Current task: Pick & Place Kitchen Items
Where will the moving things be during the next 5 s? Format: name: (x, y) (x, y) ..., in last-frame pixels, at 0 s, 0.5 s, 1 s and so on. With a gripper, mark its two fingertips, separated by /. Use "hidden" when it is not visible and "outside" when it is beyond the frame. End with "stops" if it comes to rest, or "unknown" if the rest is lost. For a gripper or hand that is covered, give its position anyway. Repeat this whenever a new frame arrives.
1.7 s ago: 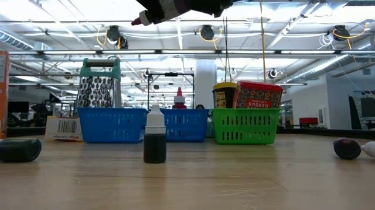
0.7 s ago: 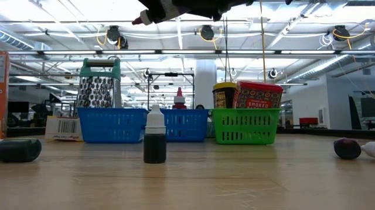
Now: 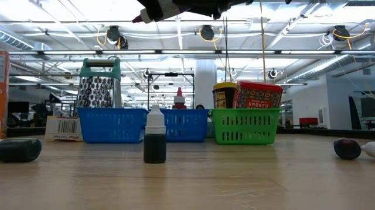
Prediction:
purple squeeze bottle: (166, 5) hidden hidden hidden hidden hidden hidden hidden hidden (217, 20) (193, 65)
robot's left gripper: (156, 23)/(152, 22) outside outside outside outside outside outside outside outside (224, 18)/(226, 14) (199, 73)/(202, 71)
robot's right gripper: outside/(177, 3) outside outside outside outside outside outside outside outside outside/(244, 5) outside/(243, 5)

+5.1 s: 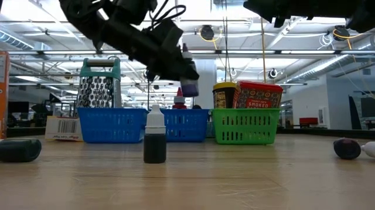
purple squeeze bottle: (188, 73) (183, 84) (186, 97) (189, 109) stops
robot's left gripper: (195, 78)/(198, 76) (188, 88)/(191, 86) (194, 104)/(197, 102) (195, 117)/(198, 116) (196, 113)/(204, 109) (195, 84)/(201, 79) (168, 49)/(165, 38) (142, 56)/(126, 40) (154, 112)/(138, 107) (166, 147)/(152, 147) (174, 142)/(165, 140)

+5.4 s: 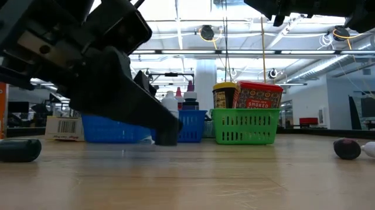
small dark bottle with white cap: (168, 120) (180, 83) (171, 52) (172, 65) (169, 103) (168, 133) stops
robot's left gripper: (179, 127)/(176, 125) (187, 86)/(187, 84) (176, 54)/(176, 53) (176, 68)/(177, 66) (172, 71)/(175, 70) (169, 75)/(170, 70) (139, 68)/(132, 58) (89, 48)/(71, 23) outside outside (6, 162)/outside

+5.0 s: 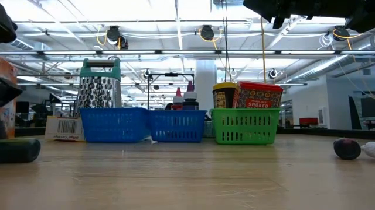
dark green bottle with white cap: (16, 151) (15, 151) (61, 137) (137, 106) (164, 88) (169, 91) (170, 92) hidden hidden hidden hidden
robot's left gripper: (6, 162)/outside (17, 177)/(2, 183) (91, 132)/(87, 132) (161, 119)/(162, 118) (179, 86)/(180, 85) (178, 96)/(179, 96) (181, 93)/(184, 92) (181, 92)/(185, 90) (188, 81)/(192, 77) stops
robot's right gripper: outside/(243, 2) outside/(243, 3) outside/(243, 3) outside/(242, 6) outside/(242, 6) outside/(242, 6) outside/(242, 6) (240, 8)/(241, 17) outside/(273, 13) (339, 34)/(308, 54) (351, 98)/(316, 106)

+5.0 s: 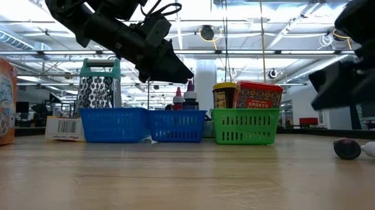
small dark red bottle: (347, 149) (344, 148) (335, 147) (335, 145) (335, 145) (335, 145) (339, 145) (341, 145) (342, 145) hidden hidden
robot's right gripper: (351, 98)/(316, 106) (346, 150)/(313, 145) (323, 160)/(299, 153) (320, 164)/(302, 157) (319, 168)/(316, 167) (312, 160)/(311, 159) (322, 167)/(311, 163) (345, 173)/(330, 169) (337, 177)/(326, 172) (331, 177)/(321, 171) (323, 173)/(317, 168)

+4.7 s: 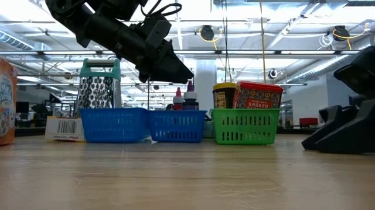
small dark red bottle: hidden hidden hidden hidden hidden (231, 47) (204, 60) (184, 71) hidden hidden hidden
robot's left gripper: (188, 80)/(192, 76) (188, 80)/(192, 76) (188, 80)/(192, 76) (191, 75)/(195, 70) (198, 59)/(202, 52) (203, 41)/(204, 30) (201, 26)/(198, 12) (199, 22)/(195, 7) stops
robot's right gripper: (327, 175)/(317, 168) (321, 170)/(318, 168) (314, 148)/(311, 147) (298, 82)/(295, 84) (249, 37)/(248, 40) (217, 43)/(217, 45) (180, 56)/(181, 58) (172, 69)/(173, 71) (170, 64)/(172, 67) (173, 56)/(175, 59) (208, 37)/(207, 42)

